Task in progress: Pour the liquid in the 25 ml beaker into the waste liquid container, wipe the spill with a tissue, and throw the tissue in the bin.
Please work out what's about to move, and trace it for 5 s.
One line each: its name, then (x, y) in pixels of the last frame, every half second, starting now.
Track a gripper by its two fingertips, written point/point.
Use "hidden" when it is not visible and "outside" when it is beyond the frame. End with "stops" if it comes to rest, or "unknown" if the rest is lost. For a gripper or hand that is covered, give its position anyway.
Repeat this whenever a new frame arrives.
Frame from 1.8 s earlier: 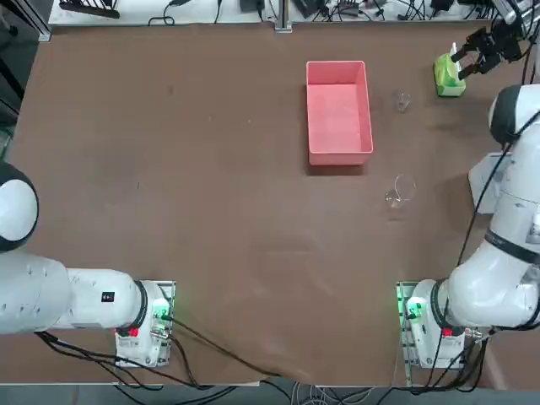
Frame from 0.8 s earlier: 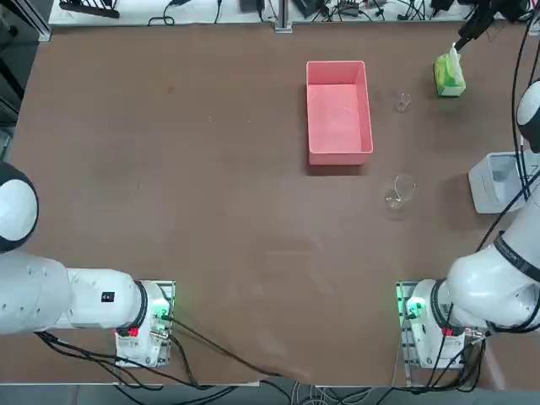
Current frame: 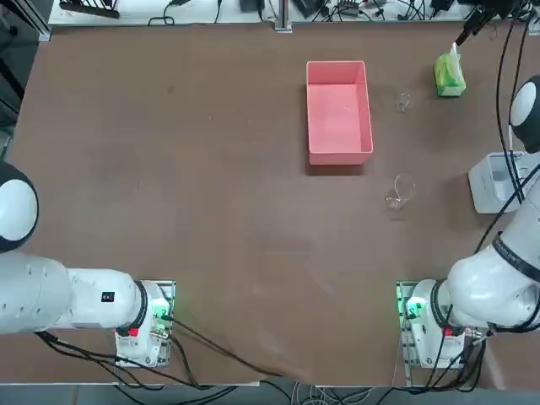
white tissue: (454, 57) (454, 57) (455, 58) (455, 59) (456, 60) (457, 61) (458, 61) (460, 59) (461, 55) (454, 47) (434, 37)
right gripper: (457, 44)/(472, 35) (454, 53)/(471, 46) (451, 64)/(468, 57) (451, 65)/(466, 60) (452, 66)/(463, 62) (454, 67)/(460, 64) (457, 64)/(458, 64) (458, 62)/(460, 62) (460, 54)/(462, 54) (453, 44)/(454, 44) (433, 30)/(435, 31)

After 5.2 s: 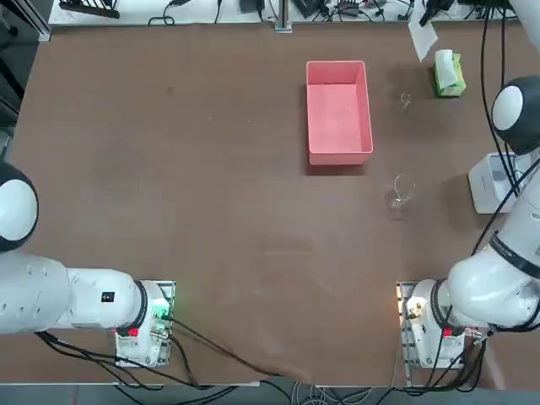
white tissue: (423, 31) (386, 48) (373, 63) (374, 78) (375, 86) (377, 94) (377, 101) (376, 106) (373, 108) (370, 111) (369, 113)
right gripper: (421, 24)/(423, 24) (386, 41)/(388, 42) (375, 55)/(376, 56) (372, 68)/(374, 69) (373, 77)/(375, 77) (374, 85)/(376, 86) (374, 93)/(376, 94) (373, 100)/(375, 100) (370, 103)/(372, 103) stops

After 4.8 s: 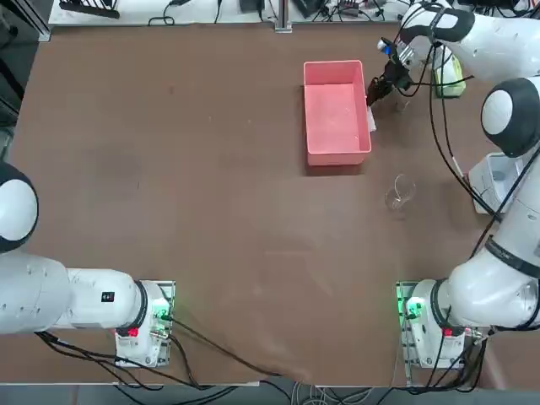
white tissue: (369, 112) (369, 113) (369, 114) (369, 114) (369, 114) (369, 114) (370, 112) (374, 108) (377, 98) (384, 83) (391, 69)
right gripper: (366, 104)/(368, 105) (366, 105)/(368, 106) (366, 107)/(368, 108) (366, 108)/(368, 109) (366, 108)/(368, 109) (366, 108)/(368, 109) (366, 109)/(368, 110) (371, 104)/(373, 105) (376, 87)/(378, 88) (385, 73)/(387, 74) (395, 59)/(396, 60)

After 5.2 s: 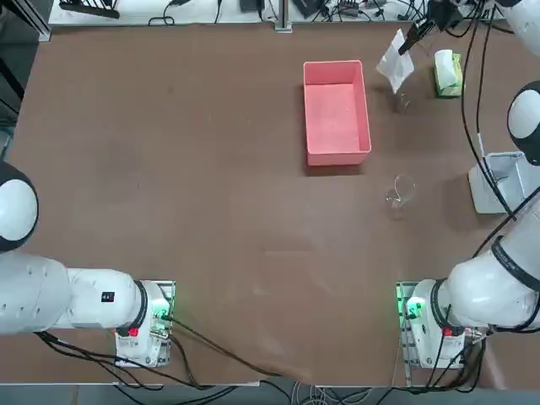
white tissue: (395, 62) (416, 61) (450, 64) (472, 80) (489, 105) (501, 125) (507, 139) (510, 149) (517, 157) (526, 161) (527, 164)
right gripper: (399, 52)/(401, 53) (420, 49)/(421, 50) (450, 50)/(452, 51) (472, 65)/(474, 66) (491, 90)/(492, 90) (502, 110)/(504, 111) (509, 125)/(511, 126) (514, 137)/(516, 138) (523, 146)/(524, 146) (531, 149)/(533, 150) (533, 151)/(535, 152)

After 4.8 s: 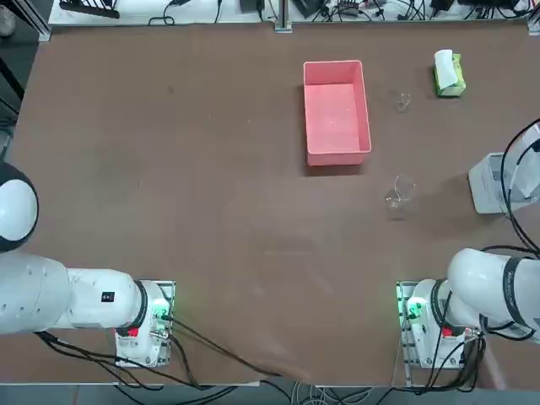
white tissue: (528, 162) (526, 166) (525, 170) (521, 181) hidden hidden hidden hidden hidden hidden hidden
right gripper: (534, 150)/(536, 151) (532, 153)/(533, 154) (530, 154)/(534, 155) (529, 154)/(538, 158) (525, 145)/(538, 148) (516, 118)/(537, 113) (500, 83)/(525, 74) (487, 51)/(514, 42) (481, 30)/(513, 27) (482, 21)/(516, 21) (481, 21)/(515, 22)

